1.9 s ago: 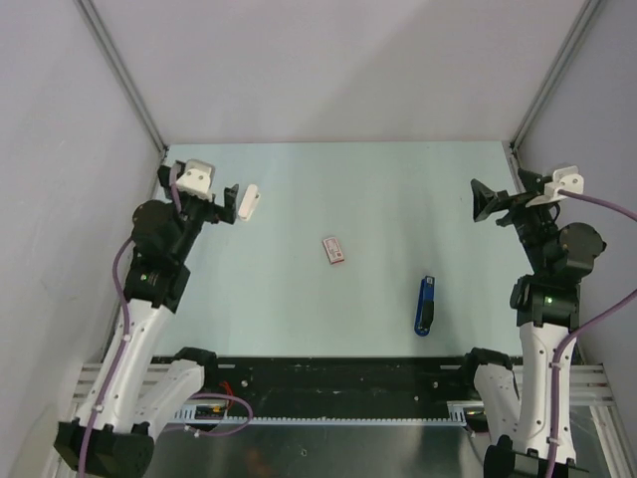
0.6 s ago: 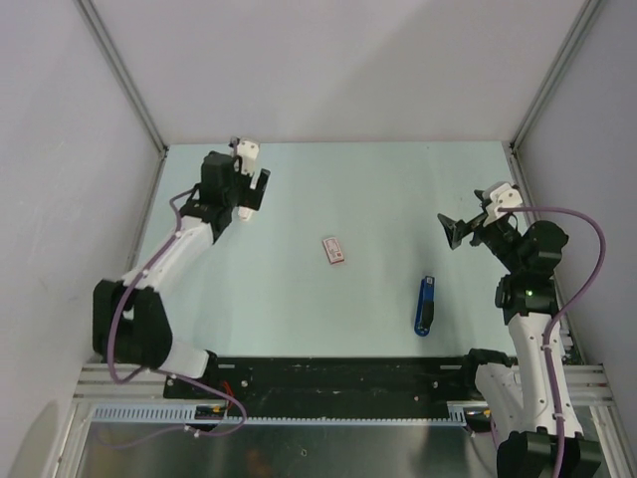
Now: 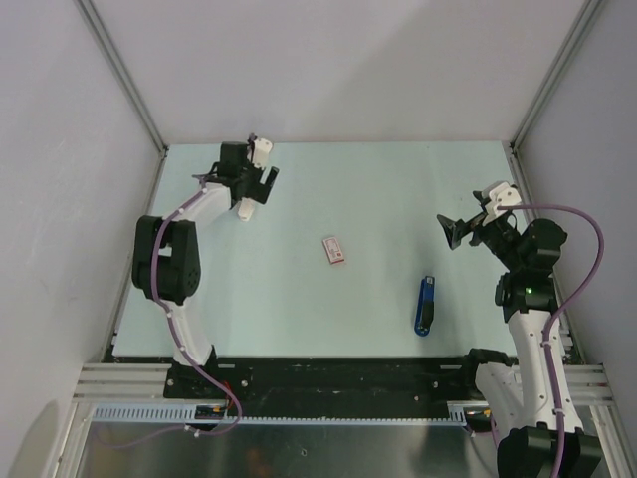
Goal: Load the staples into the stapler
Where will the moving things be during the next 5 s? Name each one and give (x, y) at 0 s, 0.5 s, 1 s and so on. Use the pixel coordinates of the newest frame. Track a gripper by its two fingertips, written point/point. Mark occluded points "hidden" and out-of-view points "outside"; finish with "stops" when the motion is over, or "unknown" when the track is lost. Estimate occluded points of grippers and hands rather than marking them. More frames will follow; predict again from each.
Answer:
white stapler: (249, 202) (249, 202) (249, 202) (253, 209) (308, 236) (341, 258) (354, 268) (360, 265) (363, 259) (365, 255) (366, 251)
robot's left gripper: (238, 179)/(265, 192) (240, 193)/(262, 204) (245, 197)/(259, 204) (250, 198)/(256, 201) (315, 225)/(319, 233) (348, 248)/(348, 258) (360, 258)/(359, 267) (367, 258)/(367, 268) (374, 251)/(375, 261) (378, 242)/(379, 252) (381, 236)/(382, 245)
robot's right gripper: (439, 214)/(472, 192) (438, 215)/(471, 193) (438, 216)/(471, 194) (436, 217)/(468, 195) (419, 233)/(444, 205) (397, 251)/(412, 220) (384, 272)/(389, 239) (382, 277)/(384, 243) (379, 274)/(380, 253) (378, 268)/(379, 258) (376, 269)/(376, 259)

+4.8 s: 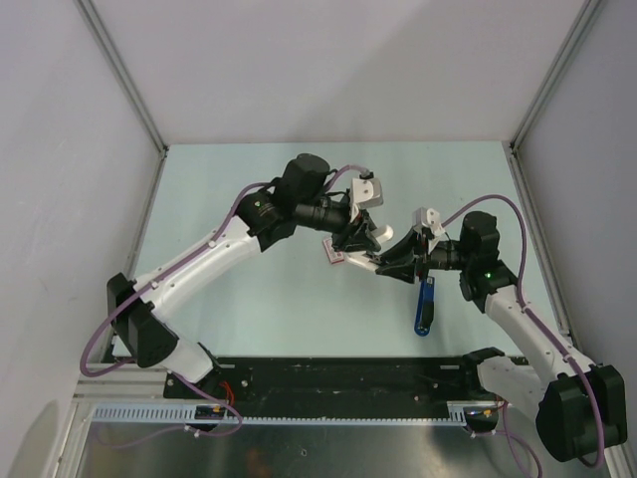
white stapler: (366, 252) (367, 248) (367, 245) (364, 239) (361, 240) (366, 249) (369, 259) stops
robot's left gripper: (380, 238)/(381, 247) (380, 231)/(381, 241) (375, 223)/(377, 231) (367, 213)/(369, 220) (364, 219)/(365, 227) (368, 231)/(369, 239) (374, 241)/(375, 250) stops
robot's right gripper: (376, 269)/(377, 259) (374, 269)/(375, 259) (373, 268)/(373, 257) (372, 264)/(373, 254) (375, 267)/(375, 255) (377, 280)/(377, 254) (375, 284)/(374, 260) (374, 286)/(372, 265) (372, 283)/(371, 269) stops

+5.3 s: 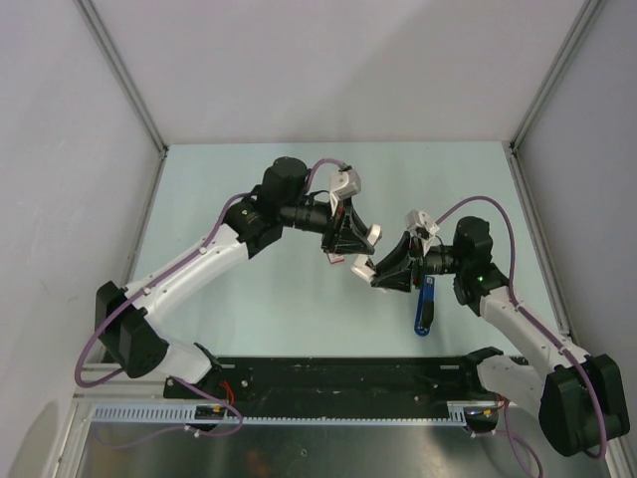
white stapler: (369, 260) (369, 260) (370, 258) (365, 242) (346, 230) (309, 226) (287, 232) (283, 242) stops
robot's left gripper: (374, 241)/(374, 249) (370, 226)/(373, 250) (361, 213)/(366, 243) (291, 181)/(309, 206) (245, 194)/(269, 211) (224, 212)/(252, 228) (212, 216)/(243, 232) stops
robot's right gripper: (371, 282)/(370, 272) (372, 281)/(371, 272) (372, 277)/(372, 267) (368, 260)/(372, 252) (352, 248)/(357, 242) (316, 244)/(322, 238) (294, 248)/(301, 243) (290, 256)/(296, 251) stops

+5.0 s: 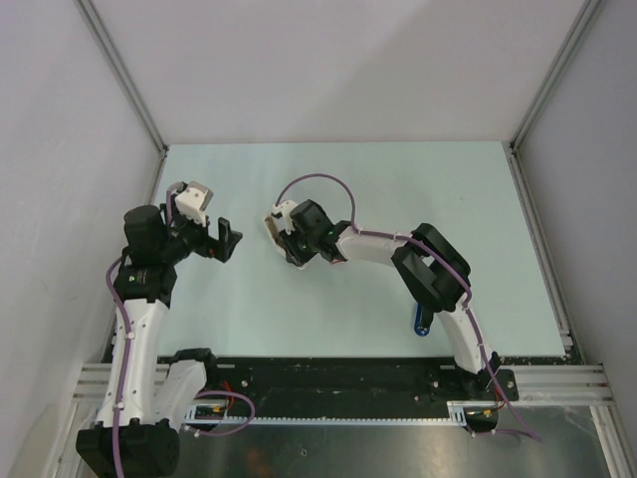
robot's left gripper: (209, 218)/(240, 233) (209, 218)/(240, 233) (211, 218)/(241, 234) (238, 217)/(263, 242) (334, 227)/(331, 266) (408, 278)/(379, 299) (438, 299)/(406, 306) (438, 314)/(408, 314) (439, 315)/(418, 315) (436, 317)/(421, 316) (437, 315)/(425, 315)
robot's right gripper: (289, 260)/(295, 254) (286, 263)/(295, 254) (288, 260)/(301, 246) (363, 215)/(382, 199) (477, 218)/(505, 212) (489, 231)/(516, 230) stops

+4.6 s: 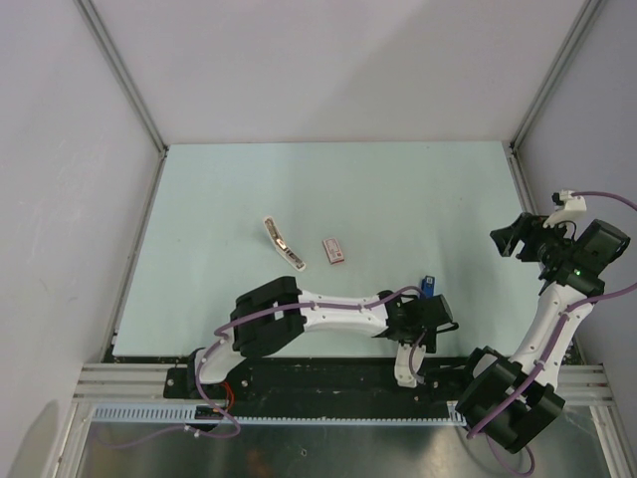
blue stapler: (425, 306) (424, 300) (423, 297) hidden hidden (363, 233) (360, 249) (359, 252) (359, 253) stops
robot's left gripper: (435, 317)/(422, 317) (438, 313)/(426, 314) (425, 285)/(414, 289) (394, 241)/(387, 249) (361, 233)/(360, 243) (353, 234)/(353, 245) (348, 248)/(349, 258) (348, 251)/(348, 261) (348, 252)/(349, 262) (346, 246)/(347, 256) (344, 244)/(345, 254)
robot's right gripper: (493, 232)/(517, 232) (492, 232)/(515, 232) (490, 232)/(513, 231) (484, 233)/(507, 230) (442, 250)/(460, 233) (395, 256)/(402, 232) (365, 256)/(366, 229) (361, 266)/(361, 240) (359, 260)/(359, 243) (374, 253)/(375, 240) (388, 262)/(390, 251)

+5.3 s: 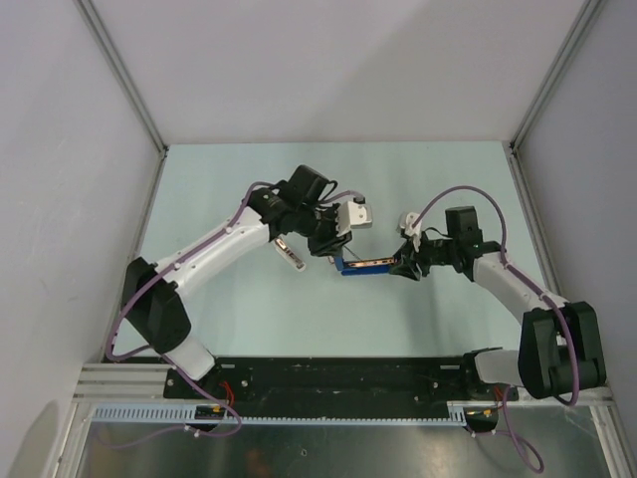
blue stapler: (358, 258) (358, 257) (356, 262) (357, 254) (356, 253) (354, 260) (353, 265) (353, 262) (355, 253) (354, 249) (347, 247)
robot's left gripper: (341, 243)/(342, 253) (339, 235)/(339, 246) (335, 238)/(336, 249) (337, 223)/(339, 234) (332, 219)/(335, 229) (334, 228)/(337, 239) (339, 234)/(342, 245) (340, 231)/(342, 242) (331, 210)/(334, 220) (328, 206)/(332, 216) (326, 202)/(331, 211)
robot's right gripper: (390, 269)/(393, 258) (390, 276)/(392, 265) (390, 282)/(391, 271) (390, 275)/(392, 264) (389, 272)/(391, 261) (385, 277)/(386, 265) (380, 282)/(381, 271) (381, 286)/(381, 274) (389, 270)/(389, 258) (385, 272)/(385, 260) (375, 275)/(377, 257)

